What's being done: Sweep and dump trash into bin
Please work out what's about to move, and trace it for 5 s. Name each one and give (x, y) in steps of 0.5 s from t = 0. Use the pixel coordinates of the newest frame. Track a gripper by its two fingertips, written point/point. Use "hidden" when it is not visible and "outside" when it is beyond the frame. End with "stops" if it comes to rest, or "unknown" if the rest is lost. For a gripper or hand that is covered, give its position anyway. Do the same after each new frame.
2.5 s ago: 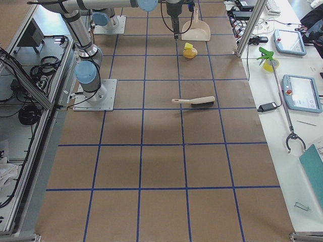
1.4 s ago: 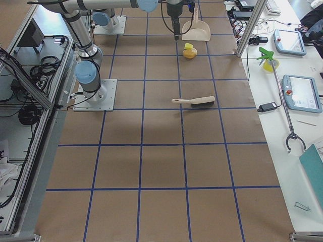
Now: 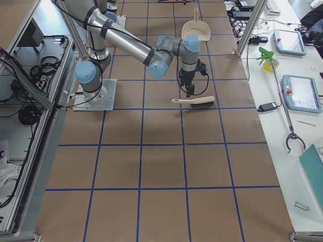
beige hand brush with dark bristles: (196, 101) (196, 101) (196, 101) (196, 101) (197, 99) (197, 91) (196, 80) (194, 68) (188, 61) (185, 54) (185, 48)
yellow sponge: hidden hidden (188, 47) (188, 47) (188, 47) (188, 47) (188, 47) (188, 47) (188, 47) (189, 45) (191, 40)
orange bread-like lump: hidden hidden (190, 53) (190, 53) (190, 53) (190, 53) (190, 53) (190, 53) (190, 53) (191, 50) (193, 46)
robot's left gripper: (194, 3)/(186, 7) (199, 8)/(189, 10) (199, 14)/(190, 14) (199, 16)/(190, 16) (198, 17)/(192, 18) (197, 17)/(193, 18) stops
robot's right gripper: (182, 88)/(188, 98) (180, 95)/(186, 106) (178, 98)/(183, 109) (178, 101)/(181, 107) (180, 101)/(181, 104) (183, 96)/(184, 99) (183, 81)/(184, 84) (179, 66)/(179, 68) (173, 55)/(172, 57) (168, 49)/(167, 52) (168, 44)/(167, 47)

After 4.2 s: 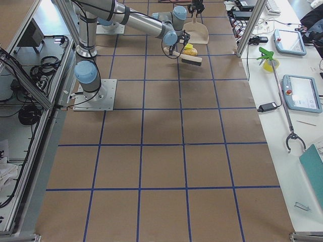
beige hand brush with dark bristles: (185, 57) (185, 51) (185, 45) (185, 41) (186, 37) (187, 37) (189, 43) (193, 52) (195, 66) (197, 82) (197, 92)
beige dustpan: (195, 32) (195, 32) (194, 32) (194, 32) (194, 32) (195, 32) (197, 28) (200, 21) hidden hidden hidden
yellow sponge: (188, 47) (190, 43) (191, 38) (192, 34) (193, 29) (193, 29) (194, 25) (196, 18) hidden hidden hidden
orange bread-like lump: (190, 53) (192, 48) (193, 43) (195, 39) (197, 34) (197, 34) (199, 30) (201, 22) hidden hidden hidden
robot's left gripper: (196, 19)/(192, 19) (196, 19)/(192, 19) (196, 19)/(192, 19) (196, 19)/(192, 19) (196, 19)/(192, 19) (196, 19)/(193, 18) (196, 17)/(192, 17) (196, 10)/(193, 10) outside outside outside
robot's right gripper: (170, 51)/(169, 54) (166, 48)/(165, 50) (170, 41)/(169, 43) (172, 35)/(171, 38) (172, 31)/(171, 33) (173, 33)/(173, 35) (175, 39)/(174, 41) (178, 52)/(178, 54) (179, 71)/(180, 74) (179, 84)/(180, 87) (180, 93)/(180, 96)

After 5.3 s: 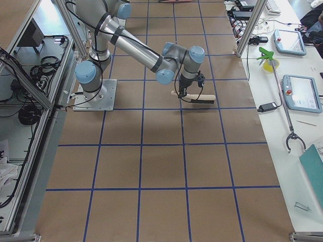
beige dustpan: hidden hidden hidden hidden hidden hidden hidden hidden (204, 19) (202, 21) (199, 25)
robot's left gripper: outside outside outside outside outside outside outside outside (202, 3)/(199, 3) (200, 13)/(197, 13) (198, 16)/(194, 16)
robot's right gripper: (179, 95)/(179, 98) (179, 96)/(179, 99) (178, 97)/(179, 100) (179, 97)/(179, 101) (181, 91)/(182, 102) (187, 76)/(188, 87) (183, 55)/(184, 64) (180, 49)/(181, 58) (175, 44)/(175, 54) (174, 42)/(175, 51) (171, 38)/(172, 48)

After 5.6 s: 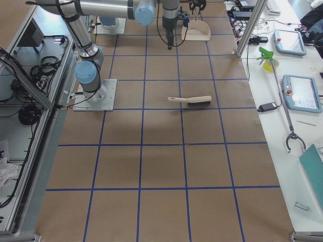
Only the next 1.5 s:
robot's left gripper: (197, 17)/(193, 16) (201, 9)/(193, 9) outside outside

